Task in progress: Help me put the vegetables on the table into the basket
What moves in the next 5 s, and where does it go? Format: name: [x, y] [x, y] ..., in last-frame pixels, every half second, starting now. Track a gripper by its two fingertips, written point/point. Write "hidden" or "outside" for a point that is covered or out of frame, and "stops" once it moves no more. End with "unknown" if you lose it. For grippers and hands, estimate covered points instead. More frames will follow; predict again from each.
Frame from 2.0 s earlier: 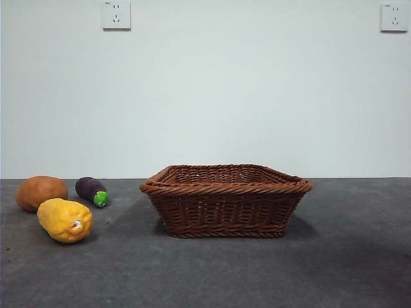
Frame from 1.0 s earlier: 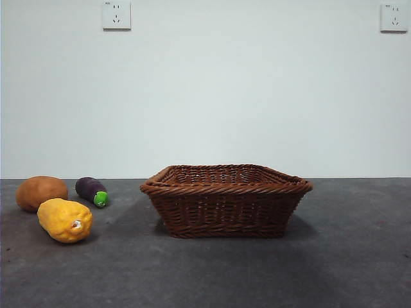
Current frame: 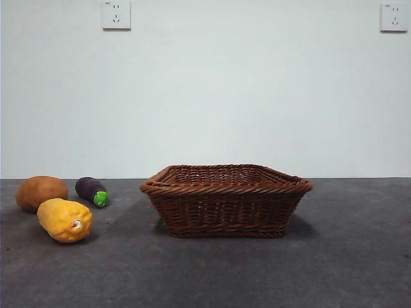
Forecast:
brown wicker basket: [226, 200] [226, 200] [226, 200] [229, 199] [237, 195] [264, 101] [289, 28] [294, 25] [296, 29] [289, 83] [245, 141]
yellow corn cob: [64, 220] [64, 220] [64, 220] [64, 220] [64, 220] [64, 220] [64, 220] [64, 220] [50, 222] [62, 167] hidden
left gripper: outside outside outside outside outside [6, 180]/[80, 148] [17, 204]/[96, 184] [11, 233]/[94, 220] [26, 225]/[75, 227] [46, 163]/[88, 169] outside
right gripper: outside outside [282, 77]/[331, 107] [251, 159]/[291, 173] [259, 170]/[277, 174] [281, 75]/[289, 75] outside outside outside [305, 52]/[314, 52] [273, 114]/[284, 113]

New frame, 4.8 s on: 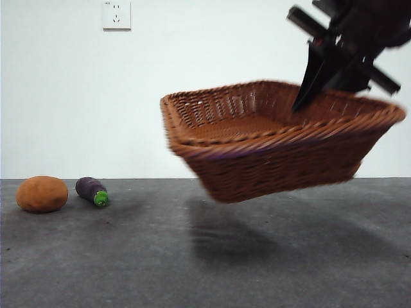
brown wicker basket: [277, 140] [205, 143] [211, 151] [228, 148] [244, 146] [251, 152] [256, 156] [259, 162] [252, 176] [199, 185] [207, 189]
yellow corn cob: hidden [156, 28] [223, 123] [234, 133] [242, 139] [249, 148] [255, 155] [259, 160] [247, 166] [202, 168] [210, 174]
brown potato: [41, 194] [41, 194] [41, 194] [41, 194] [41, 194] [41, 194] [40, 194] [38, 193] [68, 1] [148, 94] [155, 164]
left gripper: outside [137, 34]/[188, 23] [202, 129]/[249, 122] [152, 106]/[201, 86] [90, 93]/[141, 65] [10, 157]/[63, 144] [12, 195]/[64, 185] [18, 202]/[60, 194] outside [129, 85]/[182, 91] [136, 153]/[186, 168]
right gripper: [293, 110]/[304, 110] [249, 118]/[259, 117] [253, 123]/[263, 122] [265, 123]/[276, 121] [276, 122]/[286, 121] [275, 124]/[286, 123] [274, 124]/[285, 123] [277, 127]/[288, 126] [274, 148]/[285, 146] [236, 150]/[248, 148] [241, 150]/[253, 148]

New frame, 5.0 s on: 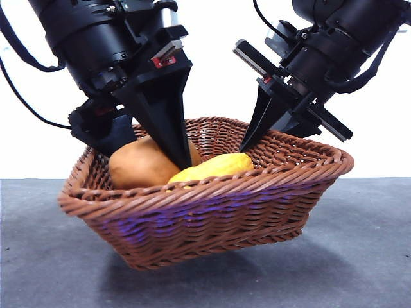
brown wicker basket: [205, 191] [230, 147] [263, 107] [293, 88] [296, 93] [297, 95] [290, 132] [228, 176] [132, 191] [110, 203] [115, 211]
yellow corn cob: [209, 176] [233, 135] [265, 95] [297, 76] [302, 84] [305, 86] [293, 125] [233, 165] [143, 178] [124, 190] [126, 195]
brown potato: [154, 166] [179, 125] [209, 85] [237, 66] [244, 75] [247, 79] [238, 120] [177, 159] [83, 168] [62, 182] [58, 186]
purple eggplant with green stem: hidden hidden [91, 191] [91, 191] [91, 191] [91, 193] [83, 130] [37, 50] [69, 48] [121, 108] [142, 147]
left gripper: [138, 156]/[188, 171] [81, 96]/[131, 96] [58, 96]/[106, 87] [73, 169]/[118, 161] [71, 189]/[110, 182] [82, 195]/[106, 193] [75, 128]/[96, 130] [25, 50]/[55, 43] [54, 46]/[92, 37] [106, 108]/[142, 99] [124, 146]/[162, 130]
right gripper: [240, 151]/[252, 150] [260, 116]/[272, 115] [286, 80]/[298, 79] [310, 57]/[322, 57] [312, 60]/[324, 59] [313, 60]/[325, 60] [304, 97]/[317, 96] [258, 139]/[270, 138] [194, 152]/[207, 150] [181, 158]/[193, 156] [181, 161]/[193, 159]

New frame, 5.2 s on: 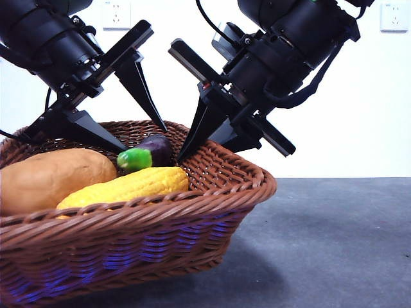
brown wicker basket: [114, 212] [166, 162] [268, 108] [314, 162] [343, 198] [344, 202] stops
yellow corn cob: [123, 194] [179, 146] hidden hidden [350, 182] hidden hidden hidden hidden hidden hidden
brown potato: [53, 184] [119, 136] [225, 90] [277, 146] [310, 181] stops
purple eggplant with green stem: [146, 153] [186, 126] [265, 85] [309, 138] [339, 175] [342, 180] stops
left gripper: [127, 151]/[166, 131] [62, 57]/[88, 29] [0, 43]/[24, 28] [0, 56]/[32, 42] [0, 70]/[39, 56] [0, 76]/[42, 62] [0, 76]/[42, 62] [0, 76]/[42, 62] [0, 76]/[42, 62] [0, 74]/[44, 60] outside
right gripper: [178, 161]/[191, 158] [216, 131]/[227, 130] [293, 83]/[302, 82] [335, 139]/[344, 139] [364, 179]/[372, 179] [367, 129]/[389, 136] outside outside outside outside outside

